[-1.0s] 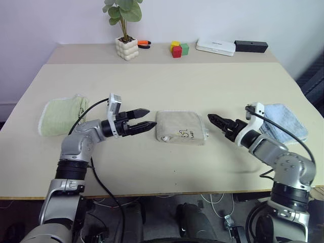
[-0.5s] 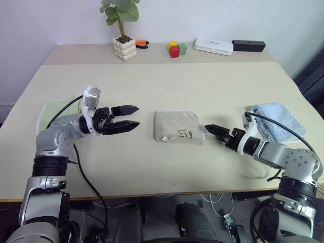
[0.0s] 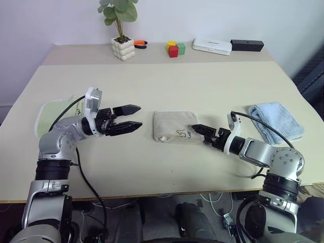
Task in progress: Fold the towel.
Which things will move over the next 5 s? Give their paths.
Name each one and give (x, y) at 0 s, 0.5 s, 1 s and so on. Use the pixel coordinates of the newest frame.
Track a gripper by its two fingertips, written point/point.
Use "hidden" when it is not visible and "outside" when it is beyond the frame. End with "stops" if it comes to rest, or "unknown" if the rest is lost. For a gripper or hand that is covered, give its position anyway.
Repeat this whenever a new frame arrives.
beige folded towel: (178, 127) (171, 126) (182, 111) (244, 88) (287, 92) (290, 104) (285, 112) (288, 115) (290, 118) (287, 119) (287, 119)
left gripper: (141, 108)/(143, 124) (142, 107)/(144, 123) (140, 105)/(144, 118) (143, 103)/(148, 115) (145, 112)/(146, 128) (148, 111)/(147, 128) (146, 112)/(146, 129) (146, 112)/(146, 129) (146, 112)/(146, 129) (148, 112)/(148, 129) (149, 111)/(149, 127)
right gripper: (191, 126)/(194, 135) (185, 131)/(186, 133) (195, 110)/(197, 113) (253, 83)/(253, 88) (298, 88)/(296, 93) (300, 101)/(298, 106) (292, 117)/(290, 120) (291, 116)/(289, 122) (291, 114)/(289, 122) (287, 122)/(285, 130) (304, 133)/(301, 141)

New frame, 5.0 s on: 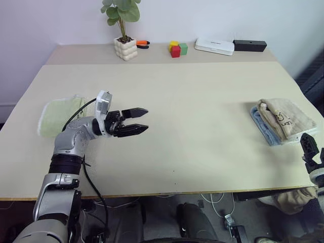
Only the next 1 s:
left gripper: (149, 111)/(149, 127) (145, 108)/(146, 125) (119, 126)/(127, 143)
right gripper: (304, 133)/(301, 141) (230, 101)/(253, 91) (176, 127)/(184, 106)

